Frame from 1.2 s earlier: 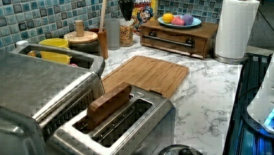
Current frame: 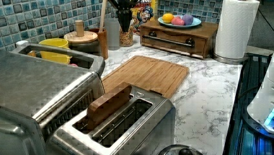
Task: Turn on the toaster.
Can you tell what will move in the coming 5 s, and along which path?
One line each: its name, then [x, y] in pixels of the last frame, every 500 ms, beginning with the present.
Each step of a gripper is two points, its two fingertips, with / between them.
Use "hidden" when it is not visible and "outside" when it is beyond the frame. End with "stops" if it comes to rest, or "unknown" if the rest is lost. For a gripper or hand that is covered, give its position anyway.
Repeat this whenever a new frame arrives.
brown toy bread slice: [109, 107] [109, 107] [109, 107] [109, 107] [109, 107] [109, 107] [109, 107] [109, 107] [109, 111] [108, 115] [107, 117]
black robot gripper: [124, 32]/[127, 31] [131, 48]/[135, 48] [136, 58]/[140, 58] [145, 68]/[150, 68] [150, 78]/[155, 77] [149, 85]/[153, 84] [155, 89]/[159, 88] [153, 91]/[157, 90] [152, 99]/[156, 98] [151, 107]/[155, 106] [151, 110]/[155, 108]

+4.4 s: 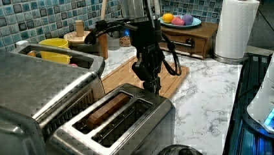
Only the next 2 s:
black robot gripper: [151, 107]/[155, 105] [151, 109]/[155, 108] [151, 112]/[154, 110] stops

